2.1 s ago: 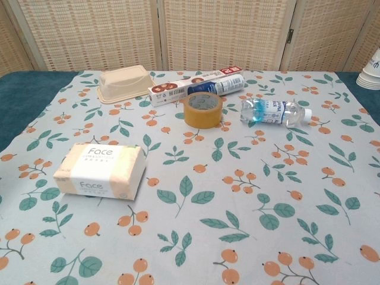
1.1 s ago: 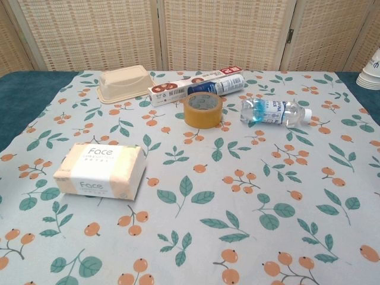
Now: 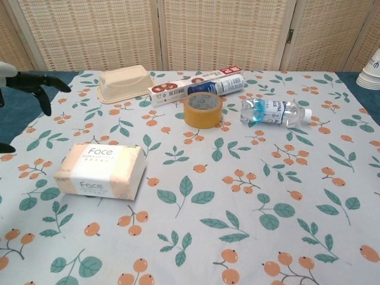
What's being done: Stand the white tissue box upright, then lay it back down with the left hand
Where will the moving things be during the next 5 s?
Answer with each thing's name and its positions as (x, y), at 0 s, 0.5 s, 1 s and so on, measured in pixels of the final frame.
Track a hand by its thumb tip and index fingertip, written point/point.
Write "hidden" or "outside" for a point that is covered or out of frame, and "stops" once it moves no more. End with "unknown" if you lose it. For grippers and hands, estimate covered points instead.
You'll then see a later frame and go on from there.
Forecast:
white and peach tissue pack: (100, 170) (100, 170) (100, 170) (100, 170) (99, 172) (101, 170) (139, 130) (156, 95) (144, 106) (136, 111) (132, 120)
left five-fingered robot hand: (14, 150)/(70, 91) (48, 178)/(100, 123) (87, 174)/(131, 118) (107, 182)/(147, 129) (104, 187)/(141, 140) (103, 185)/(135, 144) (143, 143)/(159, 95) (156, 98)/(140, 56) (145, 110)/(125, 73) (136, 117)/(117, 80) (131, 127)/(113, 86)

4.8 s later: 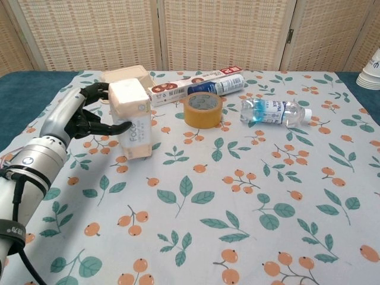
white and peach tissue pack: (131, 118) (132, 125) (126, 126) stops
left five-fingered robot hand: (131, 124)/(113, 87) (131, 132)/(112, 85) (123, 134)/(106, 82) (94, 119)/(79, 62) (68, 94)/(63, 32) (89, 96)/(107, 44) (121, 102)/(147, 50) (132, 108)/(151, 56) (130, 112)/(142, 62) (131, 119)/(140, 71) (131, 122)/(139, 75)

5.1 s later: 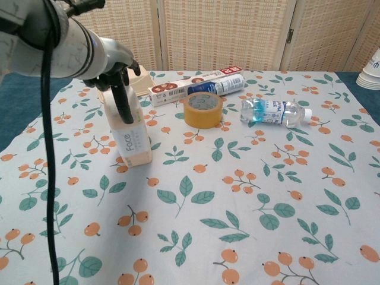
white and peach tissue pack: (128, 126) (128, 126) (125, 127) (135, 109) (157, 67) (141, 74) (134, 99) (135, 130) (134, 144) (130, 150) (127, 151)
left five-fingered robot hand: (131, 123)/(139, 75) (125, 128)/(134, 82) (119, 130)/(129, 90) (130, 110)/(137, 71) (141, 72)/(131, 34) (123, 89)/(113, 46) (118, 113)/(111, 77) (120, 143)/(114, 105) (118, 159)/(112, 121) (115, 168)/(106, 116) (97, 154)/(92, 95)

